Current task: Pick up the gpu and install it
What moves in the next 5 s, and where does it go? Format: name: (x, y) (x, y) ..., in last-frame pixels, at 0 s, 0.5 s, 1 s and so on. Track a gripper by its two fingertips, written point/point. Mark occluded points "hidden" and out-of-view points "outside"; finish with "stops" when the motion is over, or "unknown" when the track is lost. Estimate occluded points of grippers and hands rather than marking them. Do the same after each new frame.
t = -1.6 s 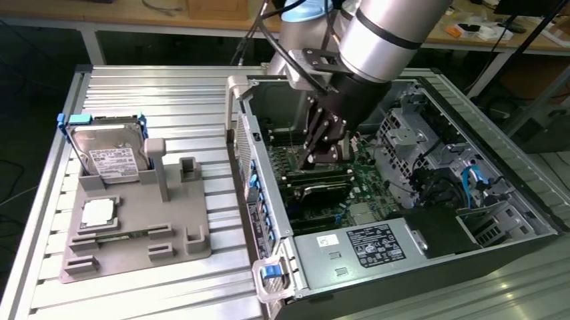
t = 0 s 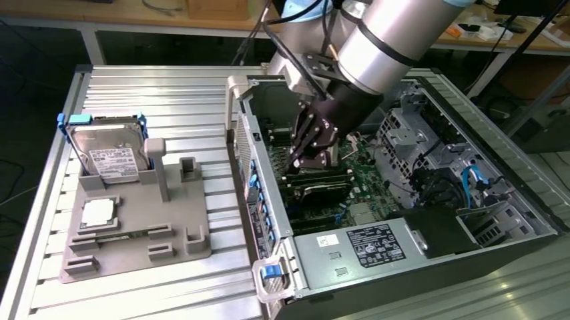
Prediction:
gripper: (290, 170)/(290, 170) (282, 174)/(282, 174) (279, 176)/(279, 176) (279, 175)/(279, 176) (280, 175)/(280, 175) (276, 173)/(276, 173) (281, 172)/(281, 172) (280, 175)/(281, 175) stops

